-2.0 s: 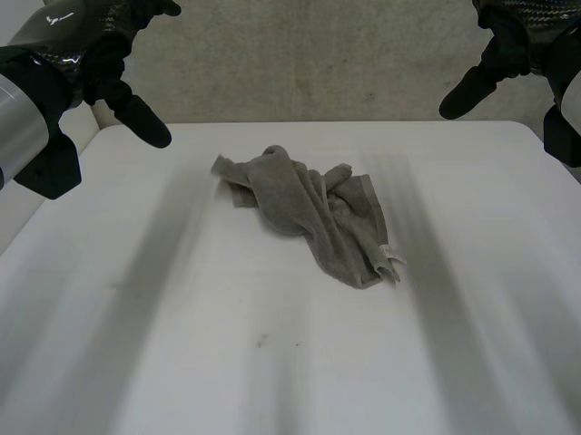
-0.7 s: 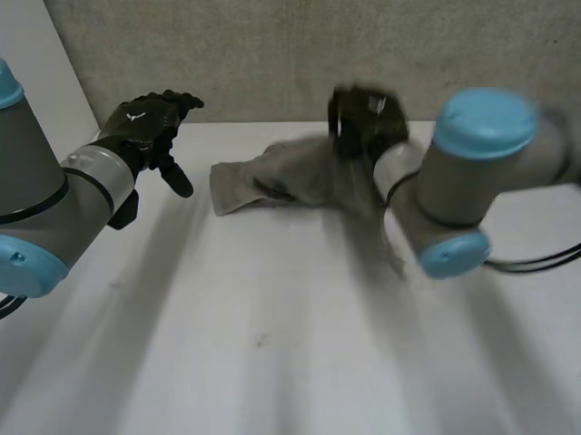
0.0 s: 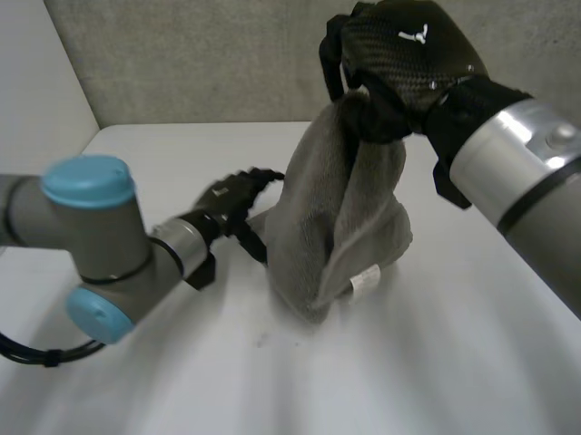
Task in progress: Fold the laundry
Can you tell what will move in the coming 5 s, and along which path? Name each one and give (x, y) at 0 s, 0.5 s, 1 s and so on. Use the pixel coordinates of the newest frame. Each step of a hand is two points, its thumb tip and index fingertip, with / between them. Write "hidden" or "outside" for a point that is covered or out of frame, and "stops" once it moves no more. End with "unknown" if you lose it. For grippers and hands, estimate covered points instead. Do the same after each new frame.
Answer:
gray towel: (333, 215) (310, 270) (295, 295) (280, 321) (282, 324) (280, 322) (271, 315) (262, 307) (253, 307) (251, 307) (293, 170)
left robot hand: (269, 259)/(282, 177) (228, 185)/(241, 163) (223, 224)/(252, 178) (218, 264)/(263, 193) (216, 293)/(250, 251) (215, 320)/(244, 291) (217, 343)/(246, 303) (220, 365)/(249, 315) (202, 305)/(232, 246) (207, 302)/(233, 260) (186, 126)/(197, 106)
right robot hand: (356, 121)/(339, 101) (382, 166)/(369, 150) (390, 259)/(364, 213) (399, 353)/(360, 277) (396, 327)/(364, 250) (392, 304)/(366, 233) (388, 283)/(366, 232) (383, 263)/(365, 231) (381, 252)/(364, 228) (381, 251)/(363, 227) (388, 92)/(372, 74)

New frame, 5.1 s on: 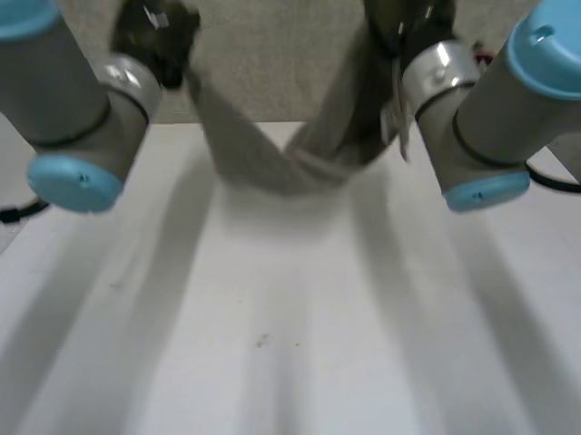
gray towel: (303, 136) (280, 188) (257, 239) (241, 278) (258, 264) (274, 249) (281, 197) (282, 119) (281, 193) (304, 258) (328, 263)
left robot hand: (180, 81)/(188, 65) (186, 148)/(200, 119) (192, 215)/(211, 172) (193, 262)/(217, 212) (176, 232)/(197, 198) (158, 202)/(178, 184) (157, 180)/(174, 167) (167, 163)/(182, 147) (191, 261)/(203, 246) (190, 302)/(205, 287) (167, 230)/(182, 217)
right robot hand: (389, 53)/(375, 35) (393, 132)/(377, 112) (397, 212)/(379, 189) (405, 270)/(385, 245) (429, 240)/(410, 218) (453, 210)/(434, 191) (453, 176)/(435, 157) (436, 139)/(419, 118) (416, 191)/(400, 169) (434, 202)/(416, 180) (446, 162)/(426, 127)

